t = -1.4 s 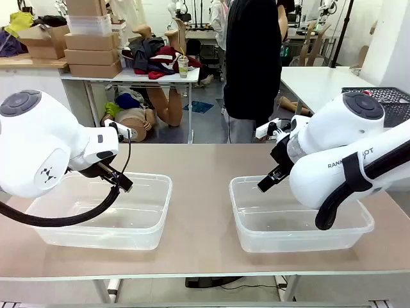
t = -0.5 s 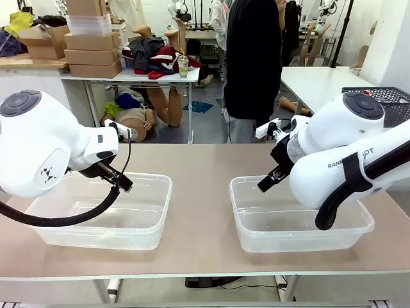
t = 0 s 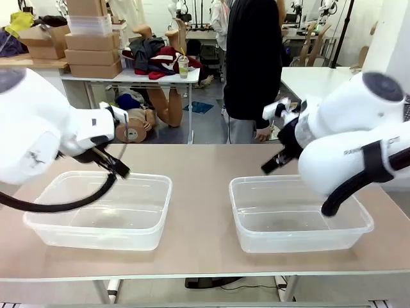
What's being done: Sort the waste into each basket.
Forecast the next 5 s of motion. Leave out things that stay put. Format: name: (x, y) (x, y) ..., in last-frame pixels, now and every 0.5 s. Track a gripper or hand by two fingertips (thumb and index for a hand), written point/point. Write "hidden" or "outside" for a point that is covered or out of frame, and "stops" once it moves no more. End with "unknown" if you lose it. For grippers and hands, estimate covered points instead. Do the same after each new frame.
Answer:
dark perforated basket: (380, 108) (379, 108) (377, 108) (371, 113) (347, 136) (337, 142) (327, 148) (321, 152) stops
crushed red can: hidden hidden hidden (363, 100) (351, 121) (346, 128) (340, 135) (336, 139) (332, 138) (328, 143) (326, 144)
tall crushed red can: hidden hidden hidden hidden (331, 120) (324, 125) (317, 130) (313, 134) (314, 136) (307, 137) (301, 138)
hand on the left: outside outside outside (193, 133)/(189, 135) (209, 138)/(206, 143) (246, 133)/(246, 141) (283, 129)/(285, 139) (307, 127)/(310, 139) (311, 130)/(314, 140) (307, 128)/(308, 139) (311, 128)/(310, 139)
hand on the right: (256, 138)/(263, 141) (285, 123)/(293, 124) (314, 107)/(323, 106) (338, 98)/(347, 95) (338, 110)/(350, 108) (329, 116)/(345, 118) (320, 123)/(340, 127) (314, 127)/(337, 132) (316, 126)/(337, 132) (311, 130)/(330, 140) (314, 132)/(329, 142)
robot's left gripper: (125, 176)/(103, 162) (115, 143)/(88, 126) (110, 125)/(88, 114) (23, 93)/(14, 106) (28, 93)/(17, 107) (25, 94)/(15, 107) outside (21, 160)/outside (24, 159)/outside (51, 179)/(26, 172) (53, 182)/(28, 174)
robot's right gripper: (286, 156)/(264, 169) (307, 121)/(280, 136) (318, 127)/(293, 125) outside outside outside (317, 127)/(293, 102) (232, 150)/(200, 140) (232, 153)/(199, 143) (179, 187)/(145, 176) (184, 193)/(151, 188)

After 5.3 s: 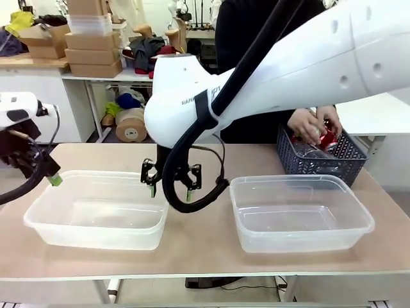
clear plastic bin: (99, 210) (99, 210) (99, 210) (99, 210) (97, 210) (98, 202) (110, 173) (120, 159) (138, 158) (194, 161) (210, 165)
crushed red can: (327, 139) (326, 139) (324, 138) (324, 136) (320, 136) (310, 138) (307, 135) (304, 132) (310, 125) (309, 124) hidden
crushed black can: (311, 133) (304, 135) (297, 136) (294, 140) (295, 145) (295, 145) (296, 142) (295, 142) (295, 141) hidden (310, 141)
tall crushed red can: (301, 137) (303, 131) (305, 124) (306, 125) (306, 133) (305, 135) (303, 137) (301, 138) (305, 137) hidden hidden
hand on the left: (321, 129)/(318, 141) (314, 127)/(311, 136) (308, 126)/(303, 132) (306, 129)/(300, 136) (307, 135)/(302, 146) (304, 133)/(301, 144) (305, 130)/(299, 138) (300, 129)/(294, 139) (302, 128)/(298, 139) (299, 131)/(295, 139) outside
hand on the right: (322, 130)/(336, 135) (321, 132)/(335, 135) (320, 134)/(335, 135) (317, 132)/(335, 134) (310, 127)/(328, 134) (305, 127)/(315, 138) (307, 127)/(314, 140) (303, 125)/(310, 141) (304, 122)/(316, 136) (305, 123)/(318, 135) (307, 127)/(314, 137)
robot's left gripper: (54, 184)/(30, 176) (58, 213)/(35, 207) (64, 206)/(44, 203) (58, 198)/(54, 197) (55, 202)/(52, 201) (49, 199)/(48, 199) (55, 160)/(53, 160) (61, 155)/(59, 155) (83, 151)/(81, 151) (141, 144)/(139, 145) (152, 152)/(150, 152)
robot's right gripper: (186, 197)/(154, 193) (178, 208)/(147, 203) (172, 211)/(158, 209) (167, 210)/(162, 210) (167, 212)/(164, 211) (171, 206)/(169, 206) (193, 168)/(191, 168) (196, 165)/(194, 165) (213, 155)/(211, 155) (267, 165)/(265, 165) (276, 171)/(274, 171)

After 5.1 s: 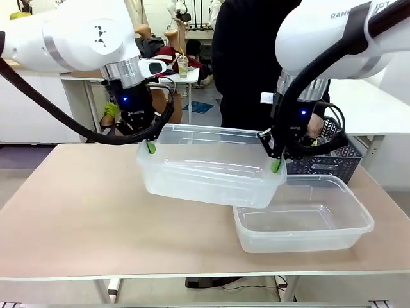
crushed red can: hidden hidden hidden (241, 90) (240, 138) (238, 167) (240, 168) (243, 169) (245, 170) stops
crushed black can: (310, 141) (311, 140) hidden hidden hidden (250, 81) (229, 123) (208, 166) (213, 166) (219, 167) (220, 167)
tall crushed red can: hidden hidden hidden hidden hidden hidden hidden hidden (205, 127) (203, 158) (204, 158)
hand on the left: outside outside outside (254, 85)/(243, 110) (269, 83)/(263, 99) (258, 79)/(258, 89) (248, 85)/(252, 97) (238, 91)/(239, 105) (217, 98)/(211, 107) (224, 113)/(215, 119) (195, 119)/(207, 124)
hand on the right: (307, 128)/(313, 137) (307, 127)/(313, 137) outside (307, 124)/(311, 134) outside (303, 111)/(309, 121) (303, 113)/(309, 124) (304, 116)/(309, 127) (322, 98)/(321, 111) outside outside

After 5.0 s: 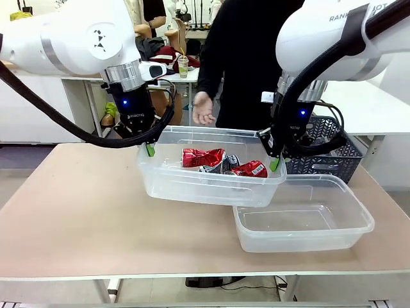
clear plastic bin: (211, 166) (210, 139) (210, 132) (209, 131) (209, 132) (210, 132) (211, 133) (212, 133) (212, 135) (213, 133) (213, 128)
crushed red can: (248, 171) (245, 144) (243, 140) (242, 140) (242, 140) (242, 141) (241, 140) (240, 139) (240, 141) (241, 138) (243, 132)
crushed black can: (220, 167) (221, 141) (217, 137) (217, 137) (217, 137) (218, 136) (219, 137) (220, 137) (220, 138) (221, 136) (222, 131)
tall crushed red can: (204, 158) (204, 135) (203, 131) (203, 130) (203, 130) (202, 130) (203, 131) (204, 131) (204, 132) (205, 129) (208, 127)
hand on the left: (195, 119)/(207, 124) (177, 101)/(187, 126) (174, 101)/(179, 124) (174, 102)/(177, 124) (174, 102)/(177, 124) (176, 102)/(179, 126) (176, 103)/(181, 126) (177, 105)/(183, 127) (177, 106)/(183, 128) (178, 101)/(184, 126) outside
hand on the right: outside (259, 98)/(247, 131) (256, 104)/(250, 127) (255, 105)/(250, 126) (255, 105)/(250, 126) (256, 107)/(247, 130) (255, 107)/(246, 130) (255, 108)/(245, 130) (255, 109)/(245, 131) (257, 107)/(246, 130) (260, 104)/(251, 126)
robot's left gripper: (152, 154)/(150, 154) (158, 131)/(156, 131) (161, 126)/(159, 126) (160, 126)/(159, 126) (160, 126)/(159, 126) (165, 124)/(156, 125) (170, 106)/(148, 108) (175, 112)/(150, 111) (175, 108)/(150, 108) (176, 106)/(151, 107) (206, 134)/(173, 138)
robot's right gripper: (275, 169)/(273, 169) (269, 143)/(267, 143) (265, 130)/(263, 130) (265, 131)/(263, 130) (265, 131)/(264, 130) (277, 124)/(255, 122) (281, 119)/(258, 115) (282, 113)/(255, 108) (283, 115)/(255, 110) (288, 116)/(260, 111) (386, 169)/(353, 179)

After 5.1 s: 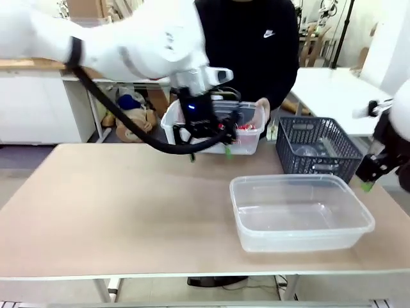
clear plastic bin: (213, 127) (164, 136) (114, 146) (84, 151) stops
clear plastic bin: (300, 213) (300, 213) (300, 213) (300, 213) (300, 213) (299, 213) (293, 214) (291, 209) (277, 191) (251, 174) (248, 174)
crushed red can: (243, 131) (178, 147) (113, 163) (74, 173) stops
crushed black can: (222, 130) (169, 141) (115, 152) (83, 158) stops
tall crushed red can: (208, 126) (166, 136) (124, 145) (99, 151) stops
large clear plastic bottle: (306, 153) (306, 153) (306, 153) (306, 153) (306, 153) (306, 153) (309, 152) (316, 142) (316, 141) hidden hidden
hand on the left: outside outside outside (122, 123)/(136, 139) outside (299, 105)/(297, 114) (310, 141)/(304, 151) (301, 131)/(297, 144) (299, 134)/(295, 143) (304, 128)/(301, 138) (308, 126)/(306, 138)
hand on the right: (260, 103)/(252, 126) (252, 104)/(248, 122) (244, 104)/(243, 118) (244, 103)/(243, 115) (270, 96)/(266, 105) (309, 134)/(333, 137) (309, 133)/(333, 136) (304, 135)/(324, 133) (303, 135)/(322, 135) outside (306, 120)/(318, 130)
robot's left gripper: (224, 152)/(190, 155) (223, 144)/(190, 147) (234, 162)/(199, 164) (253, 218)/(216, 216) (250, 204)/(216, 206) (237, 212)/(229, 212) (233, 211)/(230, 211) (230, 212)/(228, 212) (218, 196)/(216, 196) (172, 169)/(169, 169) (177, 176)/(174, 176)
robot's right gripper: (397, 177)/(363, 187) (395, 178)/(362, 188) (392, 182)/(359, 192) (382, 197)/(352, 206) (369, 204)/(342, 213) (360, 207)/(339, 211) (352, 210)/(345, 212) (348, 209)/(346, 209) (349, 198)/(346, 198) (313, 167)/(310, 167) (313, 165)/(310, 165)

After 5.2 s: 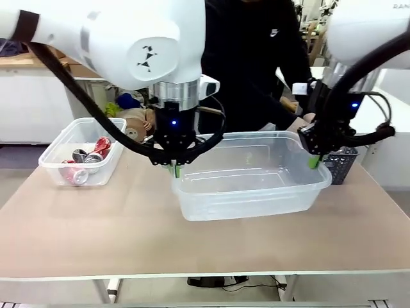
clear plastic bin: (250, 175) (230, 170) (209, 164) (200, 165) stops
small clear bottle with blue cap: hidden hidden (318, 153) (318, 152) (315, 149) (306, 138) (282, 125) (204, 137) (235, 172) (236, 172) (240, 172)
large clear plastic bottle: hidden hidden (323, 145) (322, 144) (320, 143) (320, 143) (317, 142) (316, 141) (286, 92) (201, 107) (192, 160)
hand on the left: (309, 127)/(307, 139) (311, 134)/(311, 146) (314, 140)/(315, 153) (313, 144)/(315, 156) (309, 142)/(308, 156) (302, 129)/(298, 145) (276, 118)/(272, 130) (213, 129)/(189, 141) (224, 91)/(216, 103) (207, 89)/(189, 107) (204, 124)/(205, 149)
hand on the right: (306, 120)/(318, 130) (308, 128)/(320, 138) (311, 135)/(323, 146) (313, 137)/(326, 150) (309, 131)/(322, 142) (302, 123)/(315, 134) (297, 116)/(308, 127) (297, 131)/(316, 137) (295, 114)/(312, 116) (305, 134)/(328, 144) (309, 155)/(334, 155)
robot's left gripper: (177, 175)/(175, 175) (154, 149)/(152, 149) (141, 155)/(138, 155) (143, 167)/(141, 167) stops
robot's right gripper: (314, 166)/(312, 166) (284, 158)/(281, 158) (260, 147)/(257, 147) (259, 158)/(257, 158) (259, 161)/(256, 161) stops

